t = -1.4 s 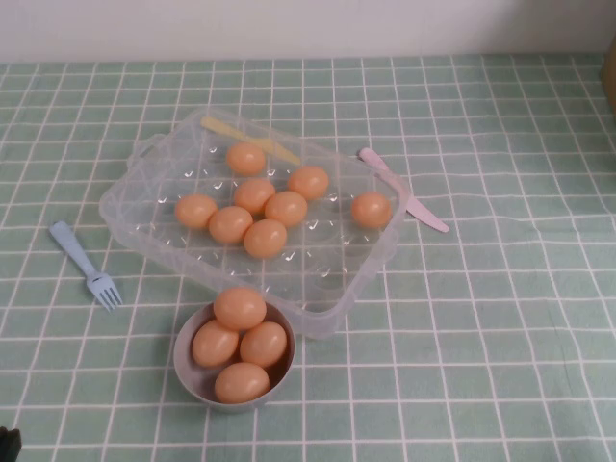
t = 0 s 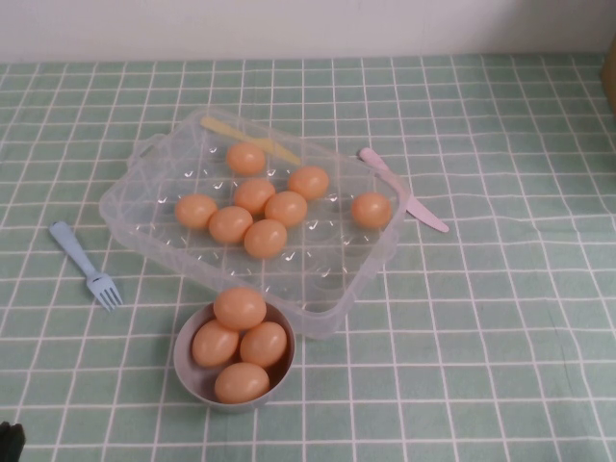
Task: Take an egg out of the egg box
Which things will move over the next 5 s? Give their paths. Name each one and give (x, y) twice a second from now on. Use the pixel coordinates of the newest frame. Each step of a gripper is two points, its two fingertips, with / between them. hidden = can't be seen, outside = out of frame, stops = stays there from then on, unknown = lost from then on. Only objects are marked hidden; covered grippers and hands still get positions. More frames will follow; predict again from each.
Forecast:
robot's left gripper: (12, 441)/(12, 441) outside (22, 347)/(22, 347) (105, 254)/(105, 254) (143, 199)/(143, 199) (178, 187)/(178, 187) (192, 213)/(192, 214) (194, 176)/(194, 213) (194, 178)/(193, 216) (199, 192)/(198, 229) (194, 187)/(193, 224)

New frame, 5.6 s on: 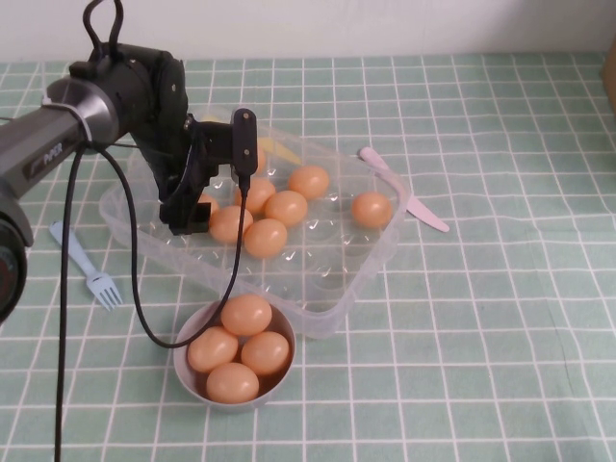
brown egg: (198, 211) (199, 210) (196, 196) (194, 196) (199, 252) (204, 307) (203, 317) stops
robot's left gripper: (201, 189)/(200, 225) (198, 195)/(198, 227) (197, 200)/(197, 225) (167, 137)/(172, 167) (146, 233)/(166, 264) (187, 317)/(214, 337) (189, 315)/(215, 335) (182, 319)/(206, 340) (188, 314)/(211, 335) (190, 313)/(222, 342) (185, 300)/(219, 332)

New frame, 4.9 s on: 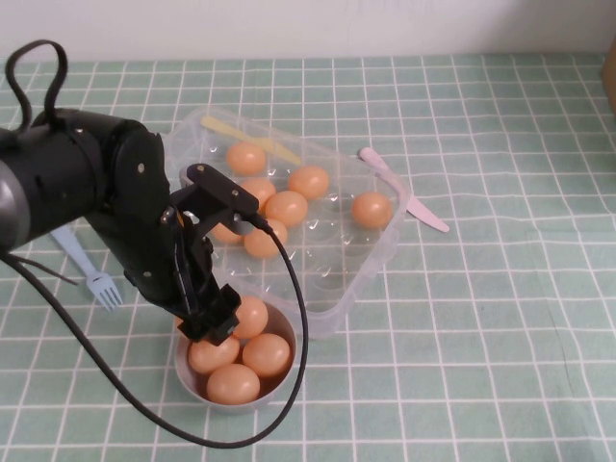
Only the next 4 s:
robot's left gripper: (186, 304)/(221, 335) (158, 259)/(193, 296) (130, 254)/(131, 256) (60, 322)/(60, 322) (62, 301)/(63, 302) outside outside outside outside

